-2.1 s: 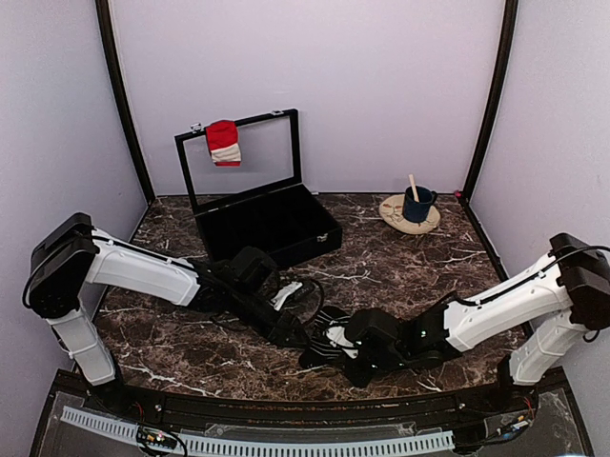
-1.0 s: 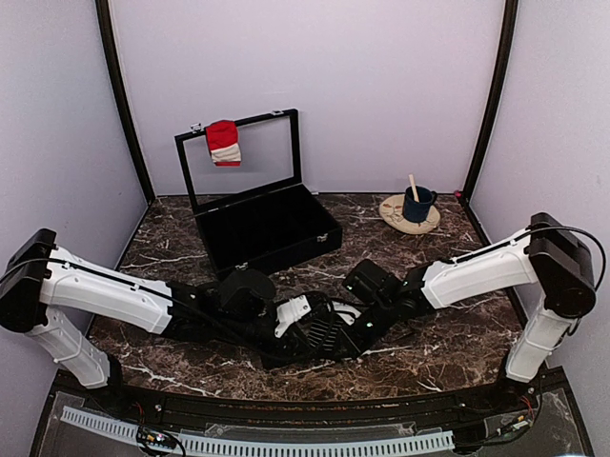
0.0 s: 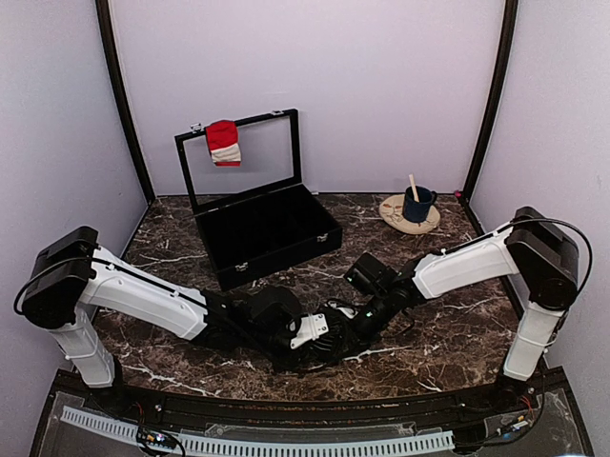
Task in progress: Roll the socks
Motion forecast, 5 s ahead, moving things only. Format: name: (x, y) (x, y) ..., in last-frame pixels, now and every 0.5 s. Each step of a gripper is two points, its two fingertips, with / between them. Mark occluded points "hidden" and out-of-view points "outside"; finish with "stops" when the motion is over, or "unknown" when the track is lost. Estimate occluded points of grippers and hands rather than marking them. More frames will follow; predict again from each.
black striped sock: (326, 335) (326, 335) (326, 334) (324, 334) (323, 334) (322, 334) (320, 334) (317, 336) (313, 342) (312, 345) (311, 348)
robot's left gripper: (313, 346)/(316, 358) (314, 344)/(317, 356) (312, 344)/(312, 345) (313, 356)/(313, 356) (313, 357)/(313, 358) (313, 357)/(314, 357) (313, 357)/(313, 357) (311, 362)/(311, 363) (309, 371)/(309, 372) (307, 376)/(308, 376) (305, 377)/(305, 377)
robot's right gripper: (331, 359)/(331, 359) (333, 359)/(333, 359) (334, 358)/(334, 358) (331, 356)/(333, 356) (329, 352)/(338, 352) (334, 345)/(344, 344) (348, 333)/(359, 329) (354, 343)/(364, 333) (342, 375)/(348, 361) (326, 384)/(330, 370) (320, 388)/(321, 376)

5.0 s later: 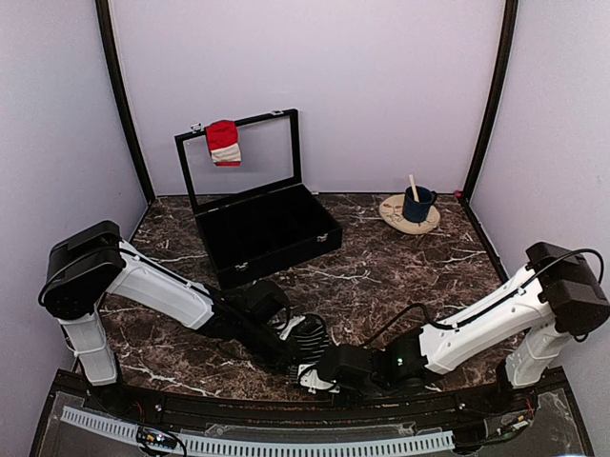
black striped sock: (311, 348) (307, 349) (299, 349) (299, 349) (299, 346) (297, 343) stops
robot's left gripper: (305, 377)/(306, 377) (303, 377)/(303, 377) (294, 375)/(295, 375) (275, 347)/(282, 348) (251, 336)/(259, 337) (253, 344)/(261, 347) (269, 356)/(276, 363) (284, 355)/(291, 363) (282, 355)/(289, 363) (291, 354)/(296, 361) (291, 369)/(294, 372)
robot's right gripper: (320, 388)/(322, 376) (311, 385)/(312, 374) (306, 378)/(306, 377) (304, 374)/(304, 374) (293, 370)/(293, 369) (288, 368)/(288, 368) (289, 360)/(289, 360) (292, 362)/(292, 362) stops

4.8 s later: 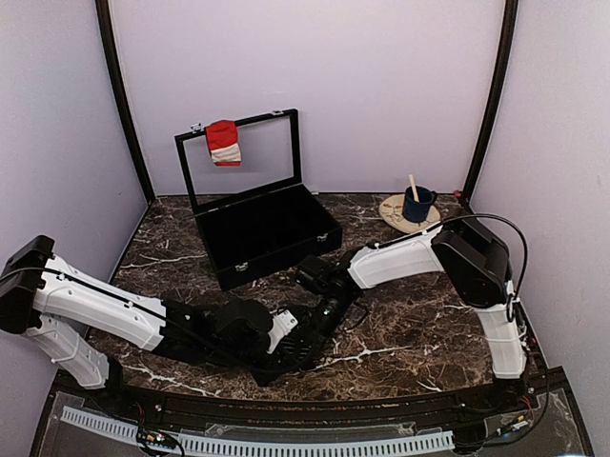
robot's left gripper: (294, 362)/(297, 367) (288, 367)/(291, 371) (285, 362)/(289, 366) (284, 355)/(289, 359) (285, 359)/(289, 362) (288, 359)/(290, 361) (287, 360)/(288, 361) (286, 360)/(287, 361) stops
robot's right gripper: (296, 366)/(296, 365) (295, 365)/(295, 365) (295, 365)/(295, 365) (296, 365)/(296, 365) (295, 365)/(297, 365) (295, 363)/(299, 362) (297, 352)/(302, 351) (305, 343)/(310, 341) (327, 332)/(333, 327) (321, 345)/(326, 335) (312, 366)/(316, 352)

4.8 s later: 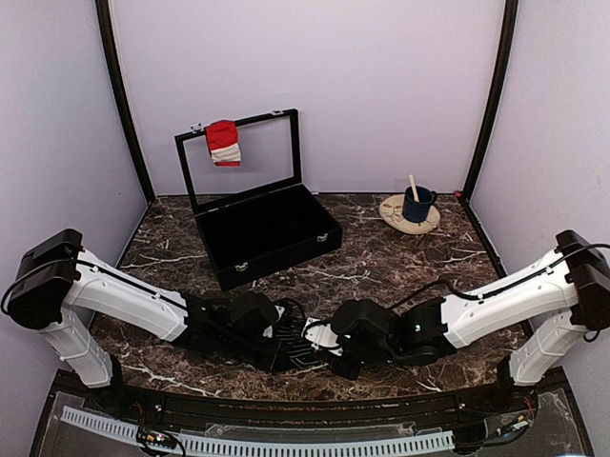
robot's left gripper: (285, 363)/(286, 364) (285, 366)/(285, 367) (285, 369)/(286, 369) (285, 371)/(286, 371) (284, 371)/(285, 372) (277, 368)/(279, 369) (260, 360)/(271, 363) (248, 354)/(259, 358) (270, 361)/(280, 372) (278, 362)/(287, 376) (277, 365)/(284, 377)
robot's right gripper: (315, 356)/(320, 345) (308, 379)/(311, 363) (298, 379)/(300, 364) (299, 382)/(300, 371) (298, 374)/(298, 373) (295, 368)/(296, 367) (293, 364)/(293, 364) (292, 369)/(292, 368) stops

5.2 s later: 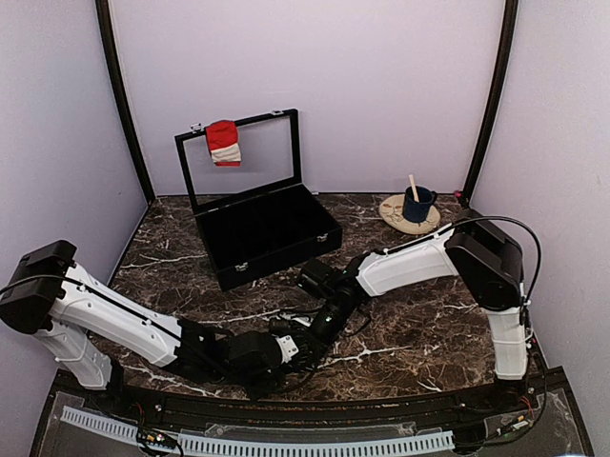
robot's left gripper: (277, 366)/(283, 378) (282, 372)/(283, 373) (284, 374)/(285, 376) (283, 374)/(284, 376) (282, 376)/(283, 377) (288, 378)/(289, 379) stops
robot's right gripper: (296, 369)/(297, 369) (297, 369)/(298, 369) (297, 369)/(300, 367) (300, 363)/(304, 361) (308, 349)/(313, 347) (326, 336)/(331, 332) (331, 346)/(336, 339) (314, 377)/(318, 367) (303, 386)/(306, 372) stops

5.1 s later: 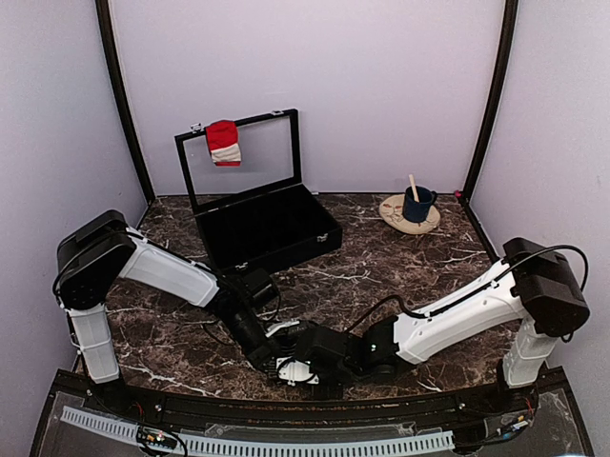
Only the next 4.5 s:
robot's left gripper: (285, 380)/(285, 381) (282, 380)/(283, 381) (267, 361)/(274, 367) (253, 342)/(263, 350) (238, 329)/(249, 337) (246, 339)/(256, 351) (267, 356)/(274, 373) (275, 359)/(279, 377) (281, 366)/(283, 382) (282, 368)/(284, 383)

